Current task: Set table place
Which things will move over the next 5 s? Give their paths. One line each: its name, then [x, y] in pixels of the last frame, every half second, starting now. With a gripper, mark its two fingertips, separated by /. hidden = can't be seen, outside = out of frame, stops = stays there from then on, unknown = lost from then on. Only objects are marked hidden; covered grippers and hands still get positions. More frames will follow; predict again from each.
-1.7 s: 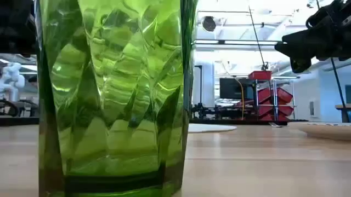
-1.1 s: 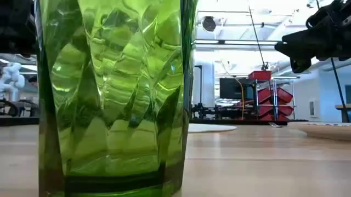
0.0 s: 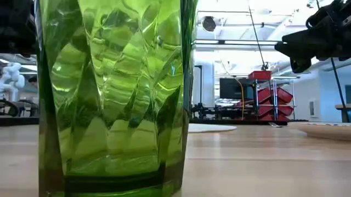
left gripper: [71, 44]/[71, 43] [71, 44]/[71, 43] [71, 44]/[71, 43] [71, 44]/[71, 43] [71, 39]/[71, 38] [70, 28]/[70, 27] outside outside outside outside outside
right gripper: [274, 47]/[282, 38] [274, 47]/[282, 38] [274, 47]/[282, 38] [274, 47]/[282, 38] [275, 43]/[283, 34] [276, 36]/[284, 26] outside outside outside outside outside

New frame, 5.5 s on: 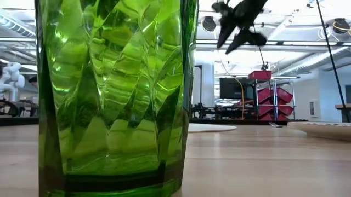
round white woven placemat: [184, 128] [184, 128] [184, 128] [184, 128] [182, 128] [171, 126] [169, 129] [169, 129] [169, 129] [173, 128] [185, 128]
right gripper: [218, 48]/[226, 54] [217, 90]/[228, 93] [224, 116]/[234, 117] [223, 125]/[233, 125] [222, 121]/[224, 121] [210, 102]/[212, 101] [208, 105]/[211, 105] [208, 123]/[216, 125] [208, 125]/[216, 126] [210, 125]/[218, 124] [218, 116]/[223, 115]

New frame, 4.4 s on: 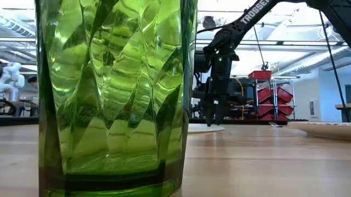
round white woven placemat: [171, 129] [183, 128] [195, 127] [201, 127] [198, 127] [189, 133] stops
right gripper: [209, 126]/[217, 125] [217, 118]/[222, 117] [224, 110]/[227, 108] [227, 105]/[229, 103] [223, 105]/[226, 103] [242, 105]/[248, 105] [275, 87]/[282, 88] [296, 92]/[304, 86] [302, 116]/[313, 111] [310, 125]/[324, 123] [319, 127]/[327, 124]

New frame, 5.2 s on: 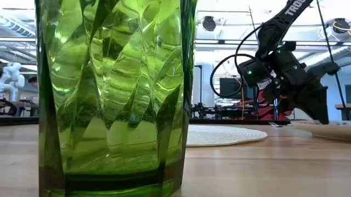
patterned ceramic plate: [343, 131] [336, 131] [328, 132] [323, 132] [322, 131] [309, 112] [227, 92] [173, 109] [167, 120] [166, 122] [167, 124]
right gripper: [322, 126]/[326, 124] [313, 125]/[317, 123] [303, 124]/[308, 122] [300, 125]/[305, 122] [307, 128]/[311, 124] [298, 111]/[303, 107] [236, 91]/[236, 86] [201, 105]/[198, 101] [198, 114]/[194, 110] [200, 98]/[196, 93] [203, 77]/[200, 72]

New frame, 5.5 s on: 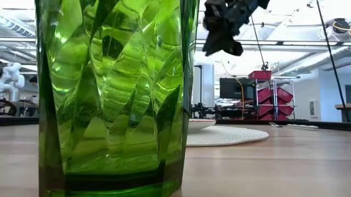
left gripper: outside outside [63, 82]/[77, 82] [67, 104]/[80, 104] [71, 114]/[81, 114] [73, 119]/[81, 119] [76, 124]/[80, 124] [80, 113]/[83, 113] [88, 86]/[91, 86] [115, 53]/[118, 52] [162, 47]/[166, 45]
right gripper: [206, 56]/[203, 50] [197, 34]/[195, 30] [199, 20]/[198, 17] [200, 18]/[199, 15] [201, 18]/[200, 15] [203, 18]/[202, 15] [204, 18]/[203, 15] [201, 19]/[200, 16] [197, 16]/[196, 14] [235, 21]/[234, 19] [287, 33]/[285, 31]

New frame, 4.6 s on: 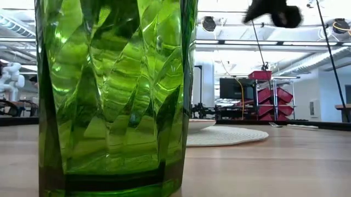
utensil with teal and white handle: hidden hidden [233, 80] [227, 108] [224, 118] [228, 124] [230, 128] stops
left gripper: [121, 47]/[124, 45] [173, 47]/[177, 44] [225, 83]/[230, 77] [220, 108]/[225, 104] [218, 117]/[224, 113] [221, 124]/[227, 120] [220, 99]/[231, 100] [188, 65]/[203, 66] outside outside outside
right gripper: [245, 23]/[243, 21] [298, 35]/[296, 33] [301, 39]/[299, 38] [307, 41]/[304, 39] [306, 39]/[304, 38] [307, 39]/[304, 38] [307, 39]/[304, 38] [304, 37]/[302, 36] [297, 38]/[294, 37] [275, 54]/[272, 53] [245, 78]/[241, 76]

